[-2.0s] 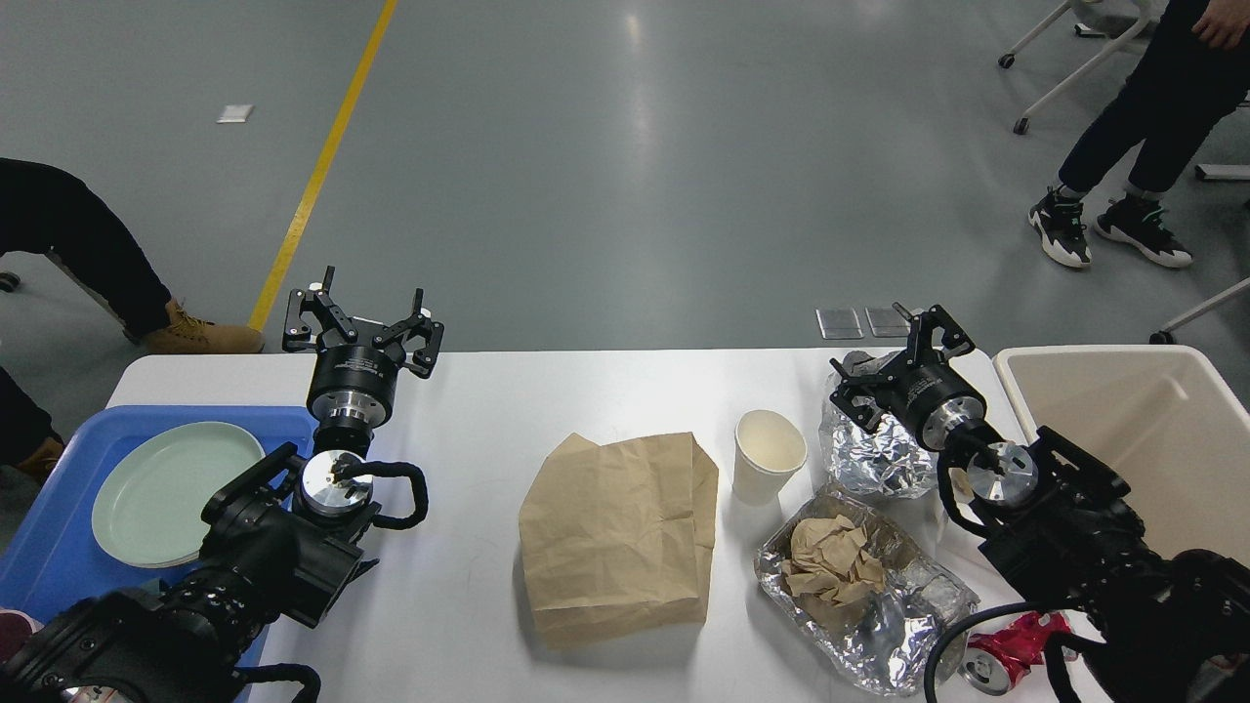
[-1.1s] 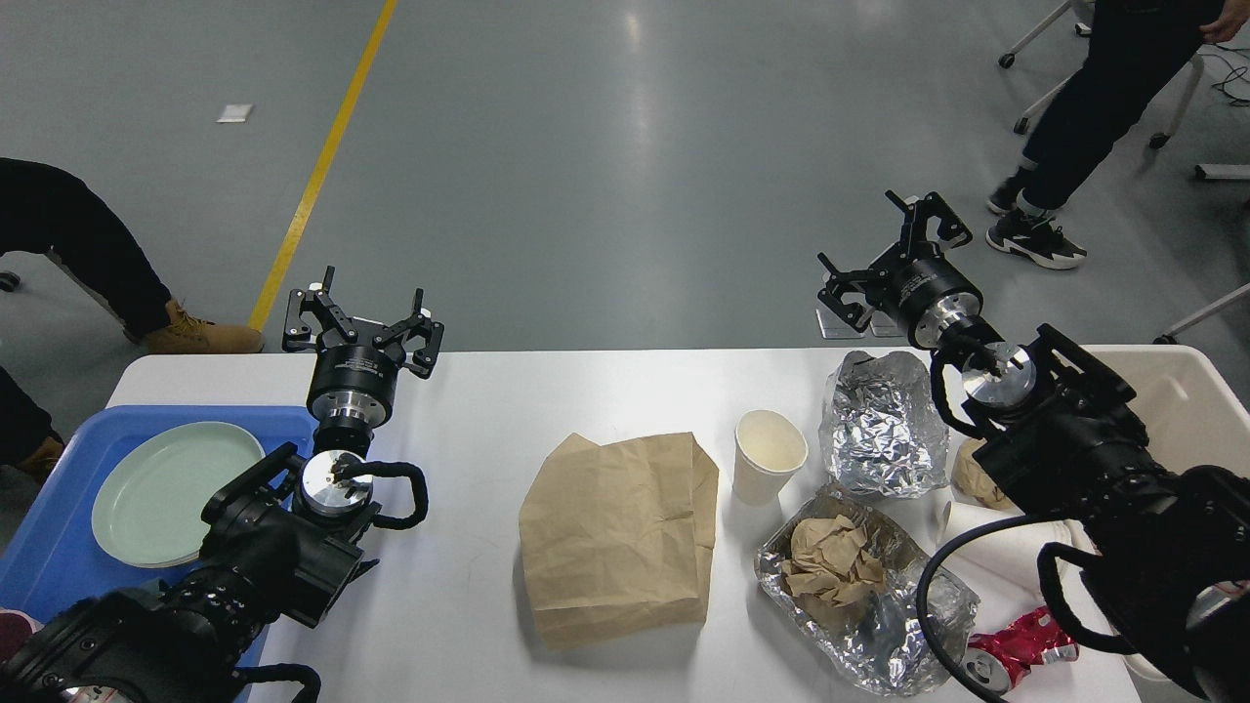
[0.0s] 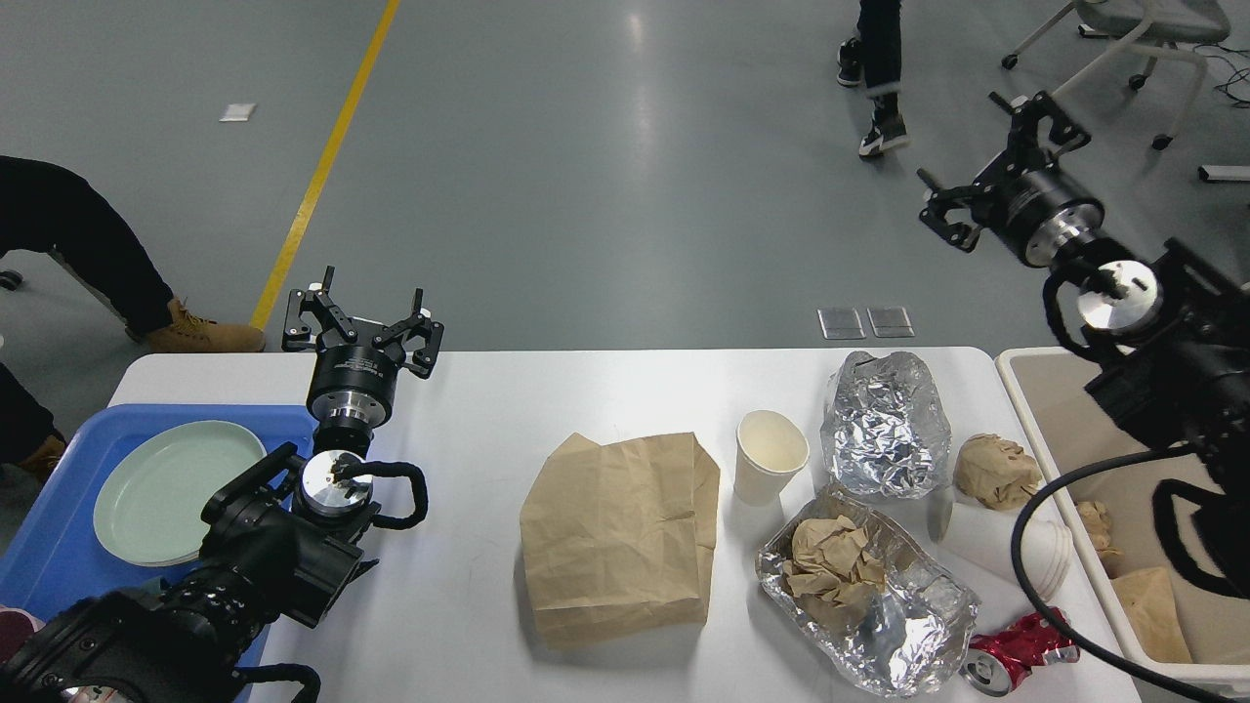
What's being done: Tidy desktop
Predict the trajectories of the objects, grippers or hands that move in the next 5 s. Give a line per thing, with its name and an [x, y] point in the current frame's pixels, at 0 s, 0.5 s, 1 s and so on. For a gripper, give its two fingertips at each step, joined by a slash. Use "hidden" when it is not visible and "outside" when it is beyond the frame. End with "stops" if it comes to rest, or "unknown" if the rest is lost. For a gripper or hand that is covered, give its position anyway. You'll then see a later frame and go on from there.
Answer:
robot's right gripper: [992, 88]/[928, 160] outside/[1154, 88] [1219, 11]/outside [941, 72]/[1039, 109] [878, 179]/[996, 172] [898, 166]/[1020, 150] [913, 175]/[1024, 174] [787, 330]/[885, 335] [714, 386]/[807, 399] [634, 465]/[721, 470] [596, 528]/[678, 531]

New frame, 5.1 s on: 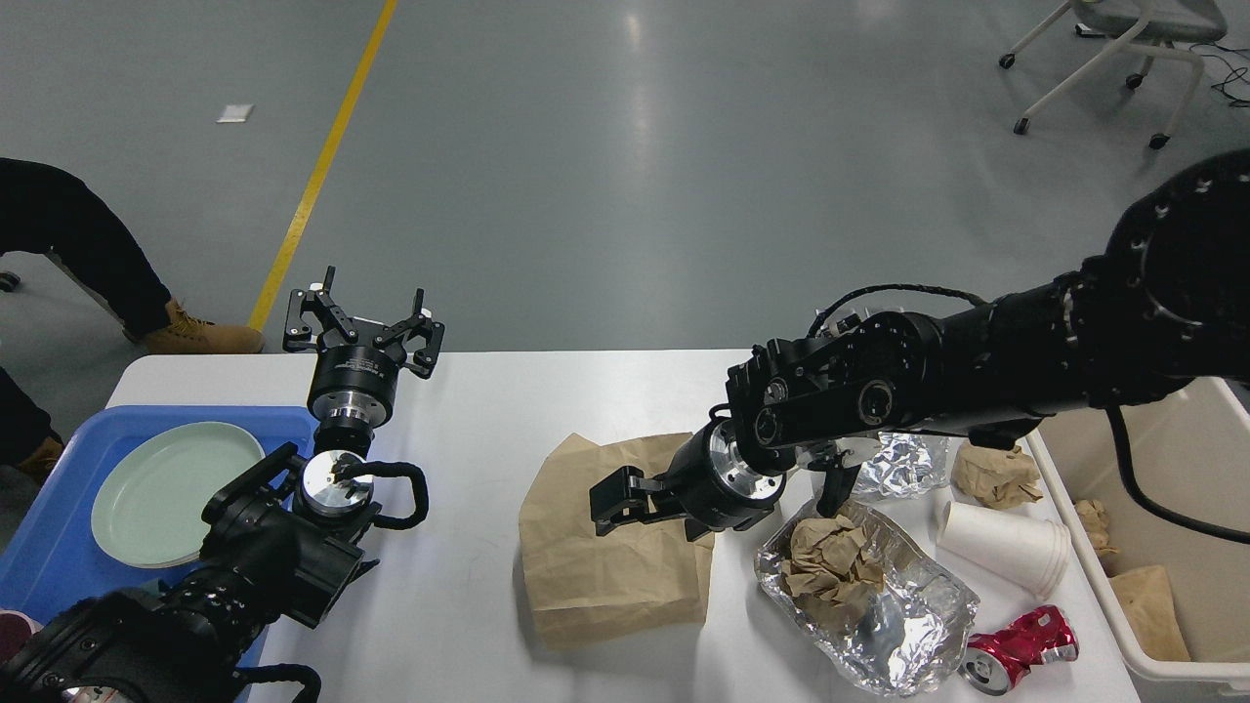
brown paper bag: [617, 537] [618, 537] [629, 546] [641, 565] [734, 399] [827, 234] [1128, 124] [1235, 377] [1197, 543] [1169, 568] [1156, 573]
robot's right gripper: [598, 525]/[680, 531] [631, 519]/[702, 532] [686, 540]/[686, 540] [684, 550]/[684, 550] [655, 480]/[655, 480] [765, 202]/[765, 202] [1238, 71]/[1238, 71] outside outside [1171, 591]/[1207, 590] [1173, 519]/outside

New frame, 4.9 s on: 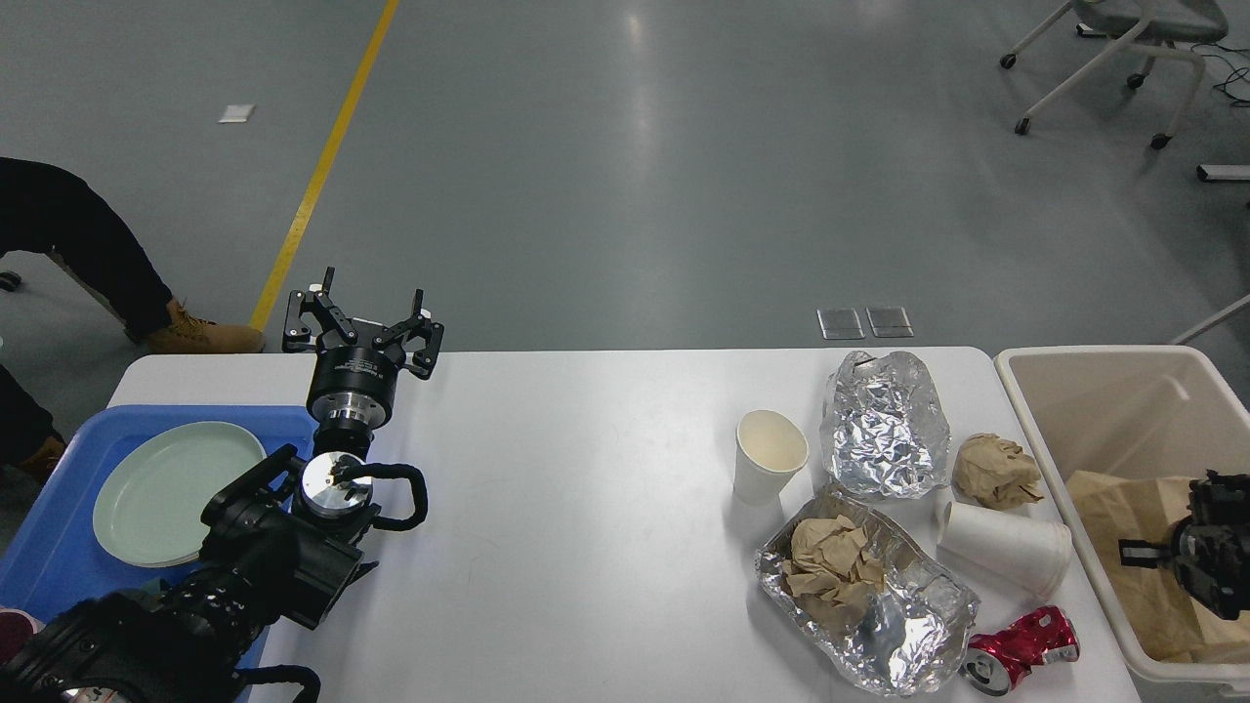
brown paper bag: [1160, 566] [1143, 593] stops
white paper cup: [768, 455] [768, 455] [768, 455] [768, 455] [768, 455] [768, 455] [768, 455] [768, 455] [769, 456] [773, 464] [774, 423]
robot's right gripper: [1151, 547]/[1248, 552] [1167, 370]/outside [915, 192]/[1022, 164] [775, 172]/[877, 138] [855, 207]/[957, 186] [824, 370]/[910, 350] [745, 421]/[823, 402] [757, 420]/[832, 409] [780, 445]/[848, 438] [804, 479]/[804, 479] [785, 466]/[785, 466]

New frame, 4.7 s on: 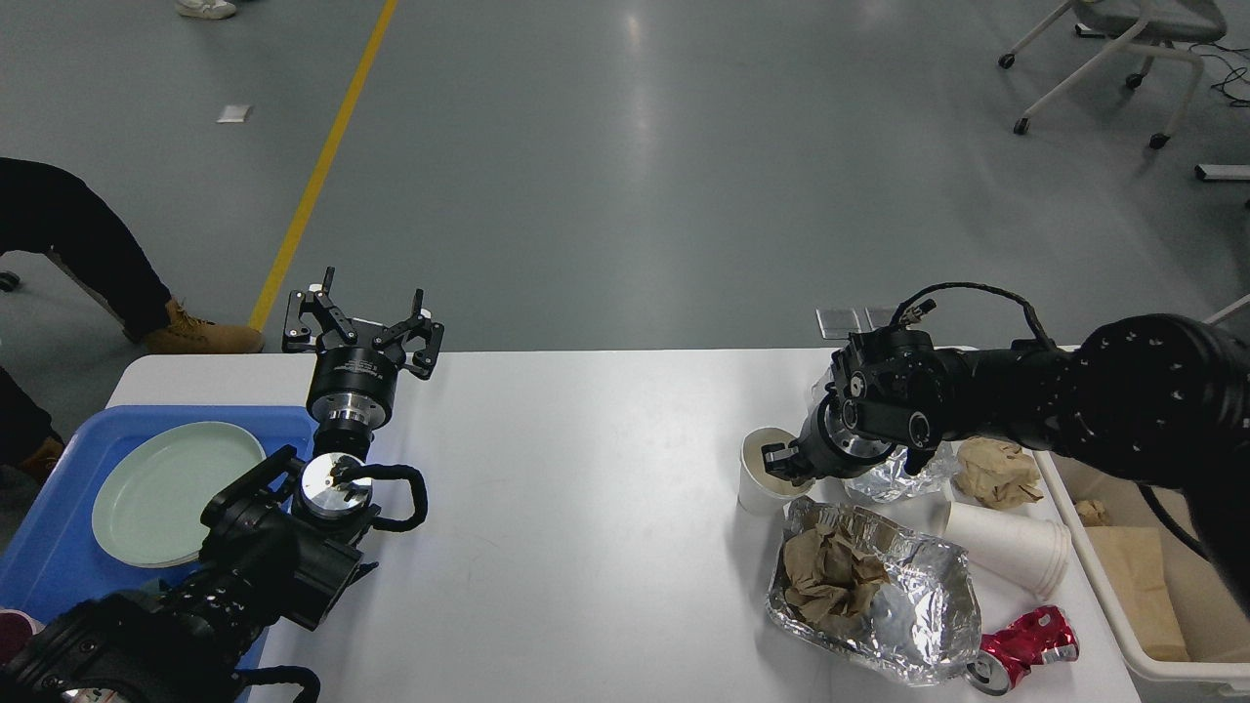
white paper cup: [774, 471] [775, 389] [777, 308] [821, 154] [953, 155] [1189, 333] [1206, 549] [1178, 596] [1160, 606] hidden hidden
robot's right gripper: [795, 477]/[795, 477] [765, 459]/[765, 459] [786, 388]/[786, 388] [842, 141]/[842, 141] [1051, 95]/[1051, 95] outside outside [1198, 605]/[1198, 605] [1136, 615]/[1218, 616] [1228, 566]/outside [1170, 359]/outside

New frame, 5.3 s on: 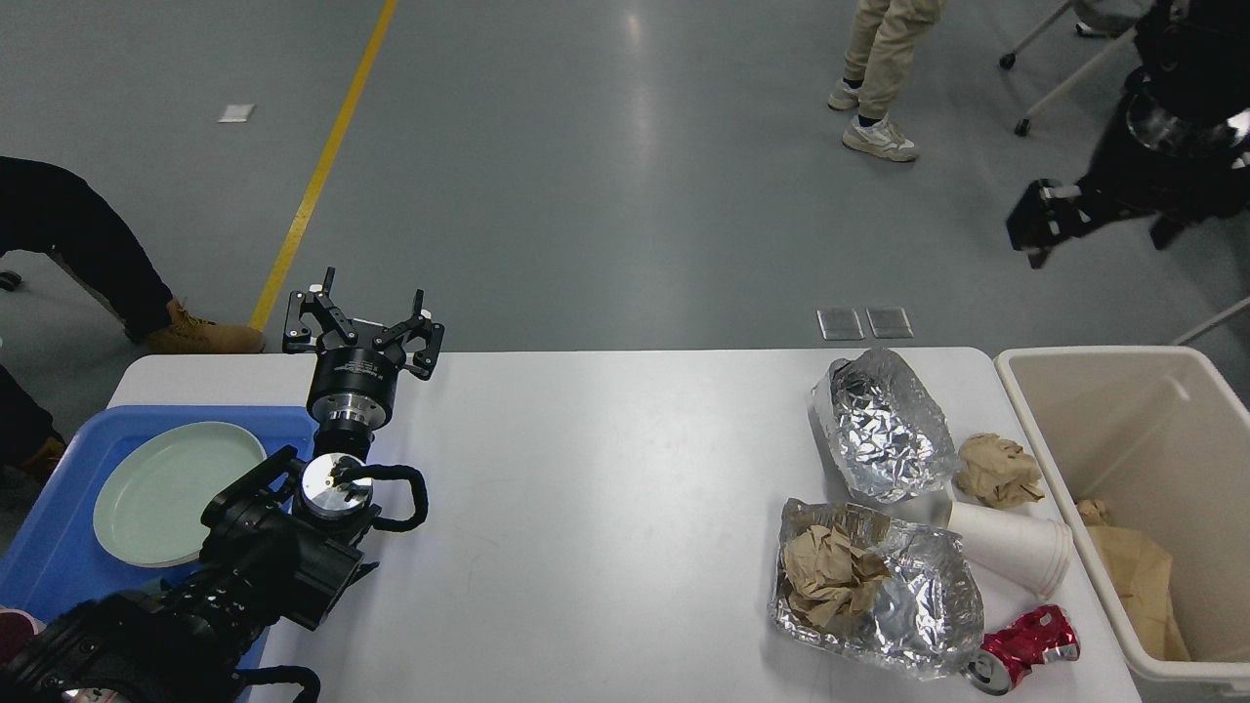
crumpled foil container: [881, 428] [881, 428] [881, 428] [881, 428] [881, 428] [869, 421] [849, 392] [888, 315] [1040, 122] [1145, 70] hidden
robot's right gripper: [1012, 248]/[1123, 224] [875, 260]/[975, 233] [810, 395]/[888, 378] [803, 453]/[876, 442] [827, 489]/[844, 486] [823, 490]/[823, 490] [804, 453]/[804, 453] [839, 367]/[839, 367] [991, 173]/[991, 173] [1102, 141]/[1102, 141] outside

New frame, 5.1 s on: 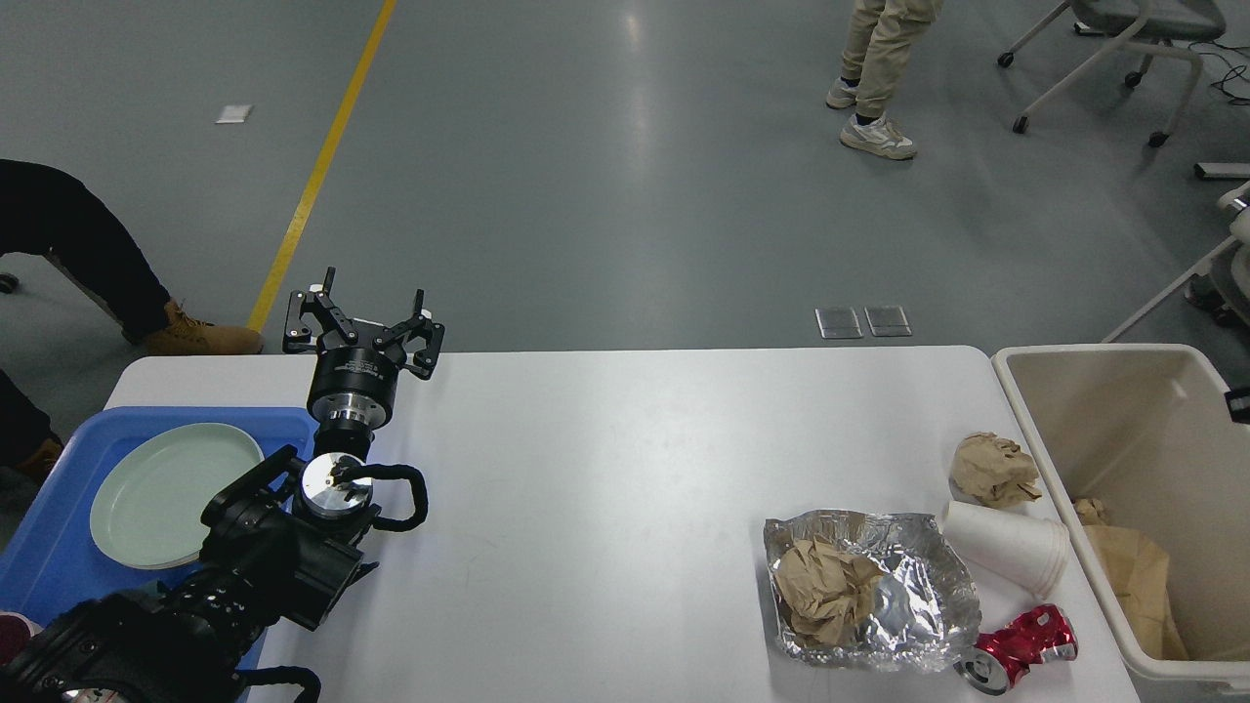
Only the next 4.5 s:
crumpled foil container: hidden [1247, 484] [1234, 524] [1220, 539] [1187, 598] stops
robot's right gripper: outside [1248, 579]/[1248, 579] [1212, 606]/[1212, 606] [1150, 595]/[1233, 592] [1154, 560]/outside [1127, 313]/[1236, 308] [843, 204]/[949, 164] [859, 195]/[967, 173] [883, 499]/[974, 479] [918, 576]/[1004, 569]

